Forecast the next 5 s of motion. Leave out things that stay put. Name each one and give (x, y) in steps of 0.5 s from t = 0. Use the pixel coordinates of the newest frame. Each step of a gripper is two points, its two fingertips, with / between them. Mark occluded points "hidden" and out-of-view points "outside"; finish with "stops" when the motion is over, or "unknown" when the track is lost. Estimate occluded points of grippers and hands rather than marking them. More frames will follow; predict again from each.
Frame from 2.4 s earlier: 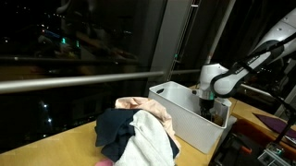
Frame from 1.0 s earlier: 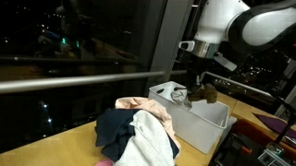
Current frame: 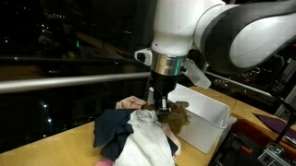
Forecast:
brown plush animal: (171, 116) (169, 120) (167, 124) (170, 130) (170, 130) (170, 130) (170, 130) (170, 130) (170, 130) (170, 130) (163, 133)
small grey cloth: (143, 117) (142, 115) (141, 113) (144, 112) (144, 112) (144, 112) (144, 112) (144, 112) (144, 112) (144, 112) (133, 121)
off-white textured cloth: (145, 143) (145, 142) (144, 142) (144, 142) (144, 142) (144, 142) (144, 142) (144, 142) (144, 142) (144, 142) (133, 145)
navy blue cloth: (124, 134) (123, 134) (121, 134) (121, 133) (121, 133) (121, 133) (121, 133) (121, 133) (121, 133) (121, 133) (110, 140)
peach cloth: (149, 121) (148, 123) (148, 125) (148, 125) (148, 125) (148, 125) (148, 125) (148, 125) (148, 125) (148, 125) (145, 128)
gripper: (156, 114)/(157, 116) (148, 114)/(148, 116) (152, 99)/(153, 109) (171, 75)/(174, 88) (187, 63)/(192, 71) (187, 60)/(196, 66) (187, 60)/(196, 66) (187, 60)/(196, 66) (187, 60)/(196, 66) (180, 70)/(187, 77) (150, 105)/(154, 118)

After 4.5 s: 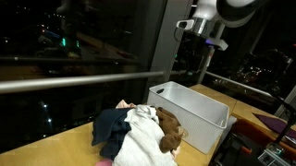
brown plush animal: (170, 130) (162, 134) (154, 138) (147, 139) (144, 140) (150, 141) (171, 138) (197, 159) stops
small grey cloth: (144, 112) (132, 121) (120, 131) (115, 134) (109, 137) (113, 130) (136, 110) (172, 73) (209, 40) (235, 19) (247, 3)
off-white textured cloth: (144, 142) (132, 145) (121, 148) (114, 149) (108, 150) (111, 148) (131, 139) (170, 113) (201, 83) (225, 61) (234, 45)
navy blue cloth: (121, 133) (109, 140) (96, 147) (91, 146) (86, 148) (92, 143) (119, 124) (162, 92) (199, 61) (226, 40) (240, 23)
peach cloth: (148, 125) (145, 128) (142, 131) (141, 133) (139, 136) (142, 137) (156, 134) (182, 126) (199, 118) (222, 93) (233, 75)
gripper: (178, 72)/(185, 79) (149, 107)/(152, 120) (129, 121)/(130, 137) (125, 137)/(124, 149) (121, 144)/(121, 147) (122, 144)/(122, 144) (146, 122)/(146, 122) (177, 88)/(177, 88) (210, 58)/(210, 58) (236, 35)/(236, 35) (246, 14)/(246, 14)

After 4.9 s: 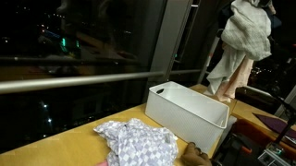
small grey cloth: (255, 2) (224, 7) (213, 30) (202, 54) (173, 99) (173, 99) (173, 99) (173, 99) hidden hidden (173, 99)
off-white textured cloth: (241, 42) (215, 54) (207, 70) (202, 87) (190, 108) stops
navy blue cloth: (249, 19) (215, 32) (205, 54) (197, 76) (191, 110) stops
peach cloth: (240, 71) (211, 83) (208, 90) (207, 96) (196, 107) stops
purple checkered cloth: (140, 144) (140, 144) (140, 144) (140, 144) (140, 144) (140, 144) (140, 144) (140, 144) (138, 144) (135, 144) (132, 143)
gripper: (251, 15)/(251, 15) (222, 26)/(222, 26) (213, 40)/(213, 40) (208, 57)/(209, 58) (202, 72)/(206, 76) (179, 86)/(184, 94) (161, 105)/(166, 117) (142, 117)/(146, 132) (129, 136)/(131, 154) (126, 142)/(126, 160) (123, 145)/(123, 154)

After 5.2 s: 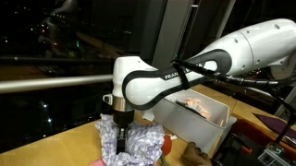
purple checkered cloth: (131, 143) (132, 140) (140, 132) (155, 118) (189, 93) (234, 61) (248, 42) (208, 61) (199, 82) (193, 92) (188, 105)
gripper: (122, 146)/(122, 151) (121, 142)/(121, 142) (138, 115)/(138, 115) (169, 90)/(169, 90) (207, 58)/(207, 58) (250, 19)/(250, 19) outside (218, 26)/(218, 26) (206, 58)/(206, 58) (194, 72)/(195, 72) (194, 70)/(196, 73)

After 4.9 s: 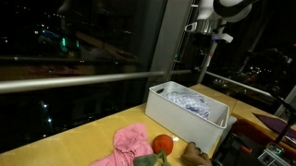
red plush vegetable with green leaves: (158, 152) (158, 152) (158, 152) (158, 152) (158, 152) (161, 150) (163, 128) (171, 102) (196, 83) (206, 90) (211, 108)
gripper: (193, 72)/(195, 74) (187, 74)/(192, 81) (165, 105)/(171, 117) (161, 119)/(168, 133) (155, 132)/(161, 147) (154, 142)/(157, 151) (150, 133)/(151, 136) (167, 92)/(168, 94) (197, 76)/(197, 76) (201, 79)/(201, 81) (195, 79)/(197, 85)

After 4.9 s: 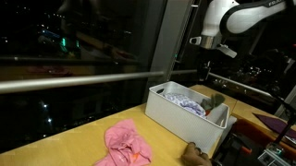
brown plush animal: (196, 157) (196, 157) (196, 157) (196, 157) (196, 157) (196, 157) (197, 157) (196, 154) (194, 142) (191, 129) (206, 105)
red plush vegetable with green leaves: (211, 106) (212, 113) (213, 117) stops
gripper: (197, 79)/(199, 84) (183, 85)/(188, 95) (169, 103)/(178, 120) (173, 127)/(186, 146) (177, 144)/(190, 163) (180, 148)/(192, 164) (183, 149)/(193, 164) (185, 156)/(189, 162) (179, 149)/(180, 150) (179, 115)/(180, 116) (198, 85)/(199, 86)

